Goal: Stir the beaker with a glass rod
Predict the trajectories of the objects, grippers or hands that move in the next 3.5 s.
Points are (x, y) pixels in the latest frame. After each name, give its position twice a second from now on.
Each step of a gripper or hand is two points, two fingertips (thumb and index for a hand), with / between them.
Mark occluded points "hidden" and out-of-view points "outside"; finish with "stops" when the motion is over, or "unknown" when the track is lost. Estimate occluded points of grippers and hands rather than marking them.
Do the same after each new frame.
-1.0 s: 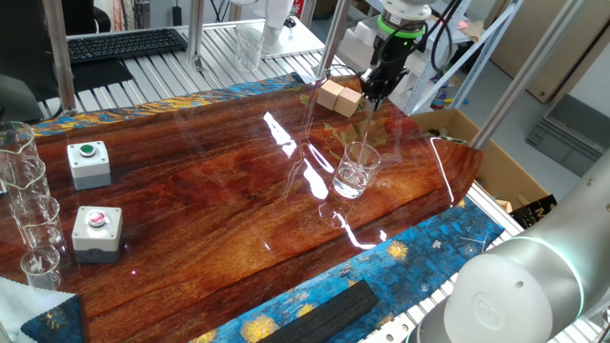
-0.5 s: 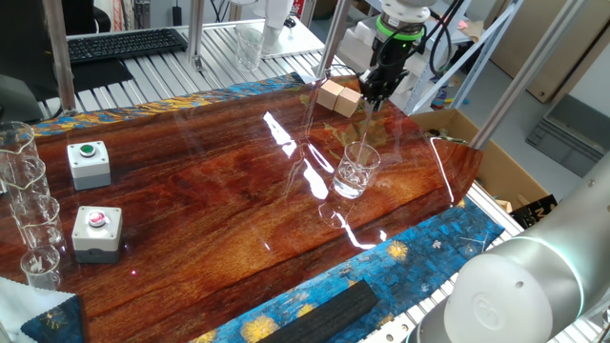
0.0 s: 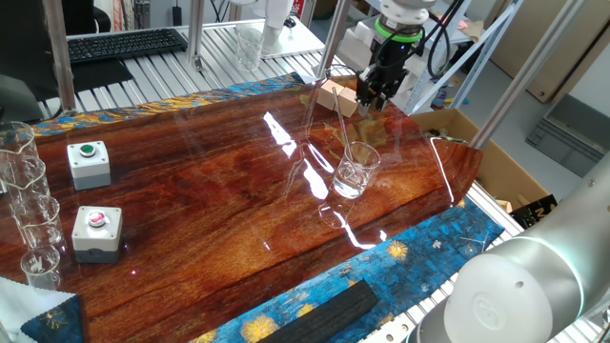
human hand: outside outside (120, 7)/(133, 16) (136, 16)/(151, 20) (135, 21)/(150, 24) stops
gripper: (362, 114)/(375, 110) (362, 114)/(375, 110) (363, 114)/(375, 110) (354, 118)/(365, 114) (343, 119)/(355, 115) (339, 128)/(353, 124) (324, 130)/(338, 127) (308, 135)/(320, 132)

